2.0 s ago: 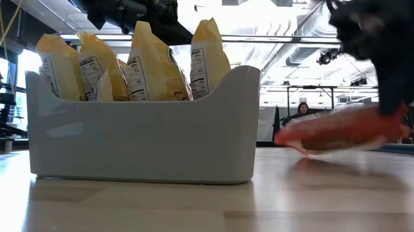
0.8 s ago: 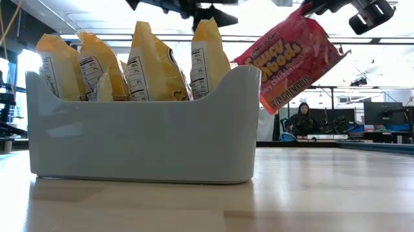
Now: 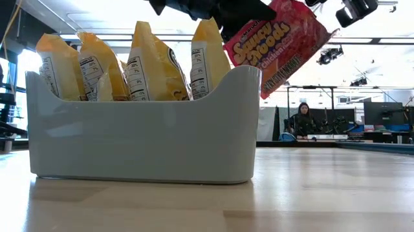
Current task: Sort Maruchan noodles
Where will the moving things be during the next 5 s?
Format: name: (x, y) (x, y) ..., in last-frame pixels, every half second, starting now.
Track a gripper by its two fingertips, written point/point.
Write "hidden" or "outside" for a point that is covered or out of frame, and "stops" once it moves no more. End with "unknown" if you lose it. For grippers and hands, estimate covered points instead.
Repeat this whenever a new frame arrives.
red Saucy Noods packet: (279, 44) (268, 43) (228, 51) (188, 61) (189, 73) (189, 85) hidden hidden hidden hidden hidden
robot's left gripper: (273, 33)/(275, 18) (267, 38)/(268, 32) (230, 35)/(231, 34) (193, 58)/(193, 57) (178, 76)/(179, 76) (185, 89)/(186, 89) (181, 96)/(182, 95) (186, 104)/(191, 103) (185, 89)/(199, 86) (142, 60)/(145, 59) (199, 43)/(199, 43)
robot's right gripper: outside outside outside/(293, 5) (319, 39)/(319, 39) (318, 39)/(318, 39) (318, 40)/(318, 40) (316, 41)/(316, 41) (315, 41)/(315, 41) (313, 40)/(313, 40) (309, 46)/(309, 46) (271, 39)/(271, 39)

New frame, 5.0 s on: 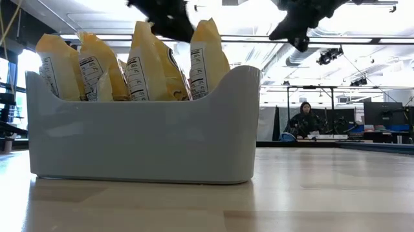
robot's left gripper: (199, 43)/(199, 43) (219, 88)/(219, 88) (219, 68)/(219, 68) (102, 74)/(102, 74) (101, 116)/(101, 116) (130, 125)/(130, 125) (142, 123)/(142, 123) (121, 103)/(121, 103) (122, 83)/(122, 83) (61, 104)/(61, 103) (56, 111)/(56, 111)
robot's right gripper: (271, 39)/(271, 39) (273, 23)/(273, 23) (273, 23)/(273, 23) (274, 25)/(274, 25) (278, 30)/(278, 30) (284, 21)/(284, 21) (284, 14)/(284, 14) (276, 44)/(276, 44) (270, 90)/(270, 90) (286, 78)/(286, 78) (281, 99)/(281, 99)

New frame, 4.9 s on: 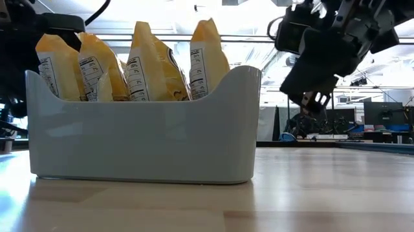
white plastic bin: (144, 129) (167, 128) (178, 128) (183, 129) (188, 130) (188, 131) (184, 131) (172, 130) stops
yellow noodle packet: (68, 98) (92, 96) (106, 95) (114, 99) (122, 103) (122, 103) (116, 103) (100, 101) stops
yellow noodle packet: (107, 99) (131, 97) (146, 98) (154, 101) (161, 105) (161, 106) (155, 105) (136, 103) stops
yellow noodle packet: (158, 95) (180, 96) (193, 98) (199, 102) (204, 105) (203, 105) (198, 104) (183, 100) stops
yellow noodle packet: (213, 93) (232, 96) (241, 100) (243, 103) (246, 106) (246, 106) (243, 104) (232, 99) stops
robot's left gripper: (50, 110)/(50, 110) (88, 112)/(88, 112) (105, 108)/(105, 108) (104, 110)/(104, 110) (109, 100)/(109, 100) (117, 76)/(117, 76) (112, 58)/(112, 58) (124, 35)/(124, 35) (143, 39)/(143, 39) (145, 55)/(145, 55) (141, 44)/(141, 44)
robot's right gripper: (284, 91)/(284, 91) (268, 110)/(268, 110) (263, 112)/(263, 112) (255, 113)/(255, 113) (269, 88)/(269, 88) (253, 98)/(253, 98) (238, 106)/(238, 106) (243, 48)/(243, 48) (277, 29)/(277, 29) (287, 43)/(287, 43) (291, 47)/(291, 47)

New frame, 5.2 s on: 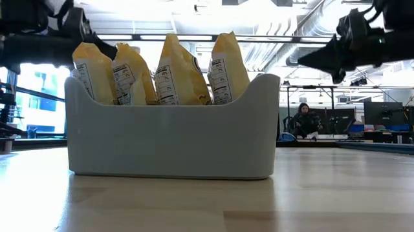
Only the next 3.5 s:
robot's left gripper: (132, 55)/(132, 55) (120, 51)/(120, 51) (115, 62)/(115, 62) (115, 69)/(115, 69) stops
robot's right gripper: (297, 60)/(297, 60) (305, 56)/(305, 56) (315, 53)/(315, 53) (313, 69)/(313, 69) stops

